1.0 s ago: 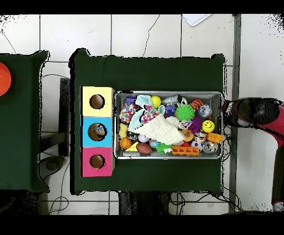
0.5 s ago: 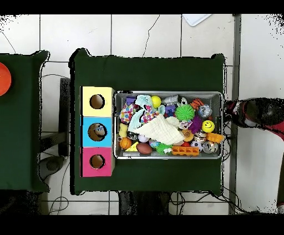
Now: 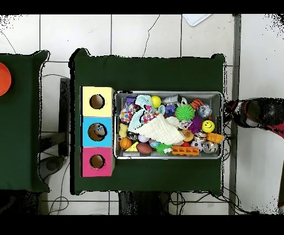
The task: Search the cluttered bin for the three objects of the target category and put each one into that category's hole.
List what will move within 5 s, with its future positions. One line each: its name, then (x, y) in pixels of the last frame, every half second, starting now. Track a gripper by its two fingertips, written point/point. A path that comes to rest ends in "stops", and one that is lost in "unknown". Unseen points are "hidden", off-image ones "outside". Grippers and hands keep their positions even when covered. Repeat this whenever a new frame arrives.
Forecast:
gripper: (233, 108)/(242, 111) (232, 109)/(240, 112) (233, 112)/(241, 115) (233, 113)/(241, 116) (232, 113)/(240, 116) (228, 111)/(236, 113) (224, 110)/(233, 112) (212, 109)/(221, 111) (192, 105)/(201, 107) (183, 102)/(192, 104) (208, 111)/(216, 115)

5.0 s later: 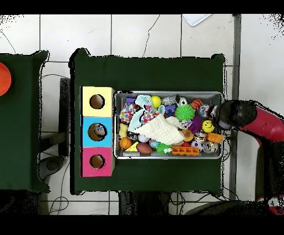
gripper: (214, 114)/(222, 118) (225, 120)/(232, 124) (222, 118)/(229, 122) (216, 116)/(224, 120) (210, 114)/(217, 118) (207, 116)/(214, 119) (207, 116)/(214, 119) (204, 117)/(212, 121) (205, 117)/(212, 121) (206, 118)/(213, 121) (207, 118)/(214, 122)

